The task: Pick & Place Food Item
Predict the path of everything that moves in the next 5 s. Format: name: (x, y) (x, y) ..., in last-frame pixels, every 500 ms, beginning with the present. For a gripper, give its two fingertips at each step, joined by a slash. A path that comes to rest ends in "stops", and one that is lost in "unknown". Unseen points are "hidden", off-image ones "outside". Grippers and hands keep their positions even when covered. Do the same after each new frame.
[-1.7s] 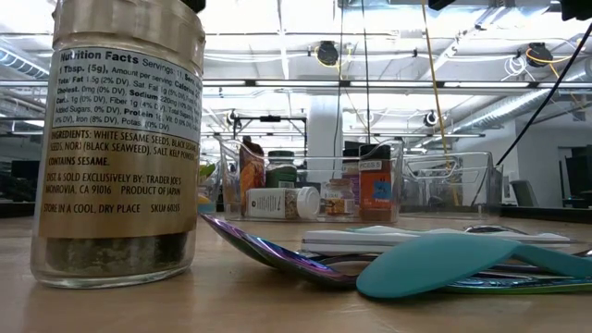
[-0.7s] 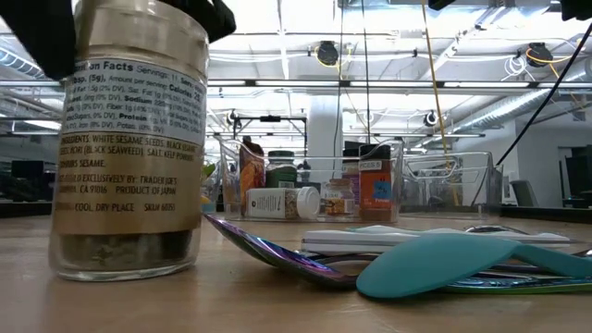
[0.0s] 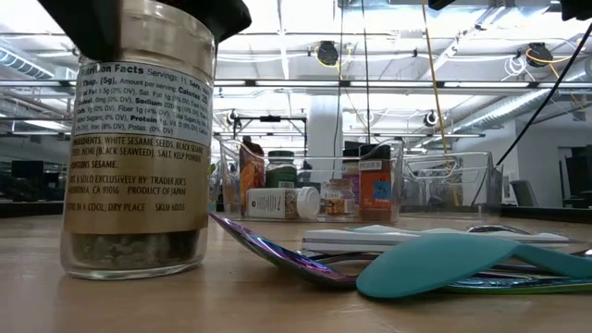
glass seasoning jar with gold label: (141, 140) (149, 142) (196, 93) (270, 30) (311, 45) (307, 89) (314, 110) (314, 152) (316, 176) (316, 179) (315, 181)
left gripper: (106, 63)/(192, 67) (113, 70)/(192, 69) outside outside outside (312, 68)/(290, 70) (320, 88)/(297, 91) (323, 133)/(301, 133) (327, 158)/(306, 156) (327, 160)/(306, 155) (327, 145)/(309, 146)

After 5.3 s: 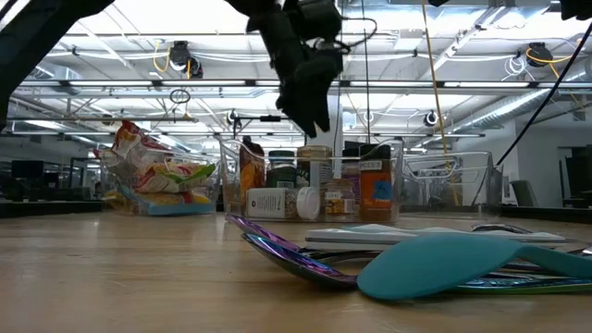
left gripper: (327, 131)/(313, 138) outside outside outside (118, 0)/(147, 39) (112, 0)/(141, 29) (104, 0)/(132, 15) (96, 0)/(123, 1) (93, 0)/(138, 24) (109, 39)/(143, 69) (115, 62)/(147, 89)

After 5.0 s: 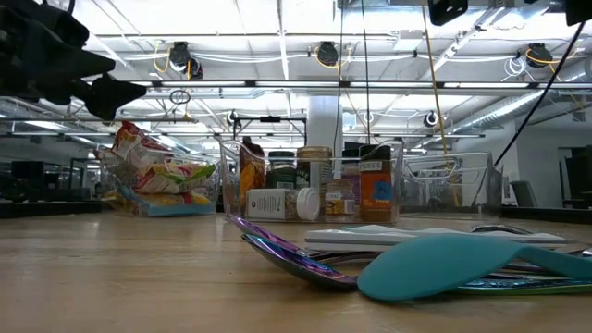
plain metal spoon: (450, 234) (450, 234) (450, 234) (445, 233) (440, 234) (445, 234) (430, 146) (433, 120) (442, 115) (448, 141) (457, 171)
right gripper: outside (406, 76)/(448, 57) (442, 196)/(504, 207) (442, 232)/(496, 235) (439, 239)/(462, 240) (445, 240)/(456, 241) (430, 152)/(438, 153) (430, 124)/(436, 126) (436, 117)/(440, 118) (444, 141)/(448, 143) (454, 171)/(459, 173)

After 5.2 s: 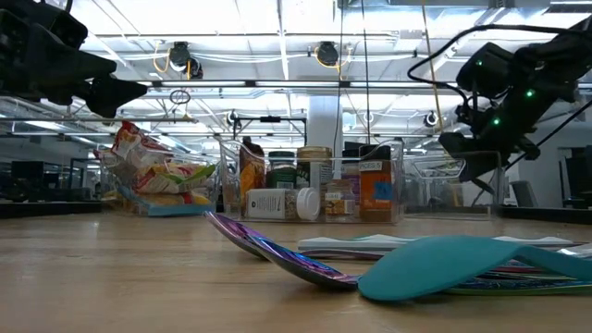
plain metal spoon: (462, 179) (456, 192) (449, 205) (446, 211) stops
spoon with white and mint handle: (498, 245) (498, 245) (498, 245) (498, 245) (498, 245) (498, 245) (498, 245) (500, 239) (504, 219) (488, 132) (441, 23)
right gripper: (458, 179)/(463, 181) (436, 109)/(463, 109) (413, 38)/(463, 36) outside outside outside outside outside outside (568, 177)/(574, 178) (500, 85)/(512, 85)

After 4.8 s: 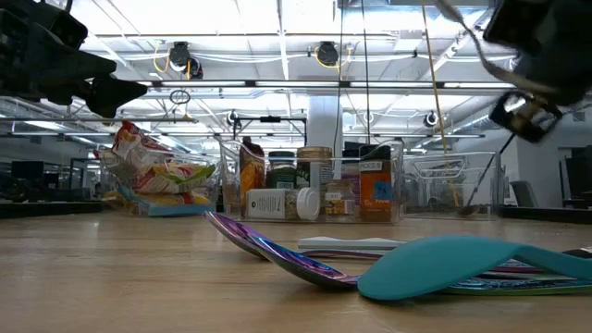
spoon with white and mint handle: (463, 26) (407, 18) (400, 39) (409, 43) (407, 15) hidden hidden hidden (460, 122) (468, 173) (452, 185)
right gripper: (531, 98)/(547, 96) (454, 65)/(461, 68) (430, 57)/(438, 63) (436, 53)/(450, 57) (435, 24)/(448, 28) outside outside outside (493, 91)/(497, 92) (499, 134)/(502, 136) (485, 154)/(493, 153)

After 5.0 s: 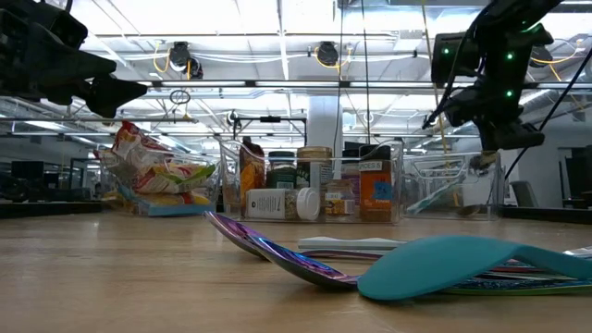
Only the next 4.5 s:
spoon with white and mint handle: (452, 185) (459, 207) (460, 212) (460, 212) (460, 212) (460, 212) (460, 212) hidden hidden (460, 212)
white-handled fork: (450, 250) (450, 250) (450, 250) (450, 250) (450, 250) (450, 250) (450, 250) (454, 249) (445, 234) (436, 186)
right gripper: (485, 154)/(493, 153) (465, 144)/(483, 142) (402, 92)/(425, 84) (377, 22)/(426, 14) (382, 73)/(438, 73) (391, 155)/(449, 164) (400, 237)/(459, 254) (408, 246)/(444, 254) (420, 235)/(437, 240) (417, 183)/(431, 189)

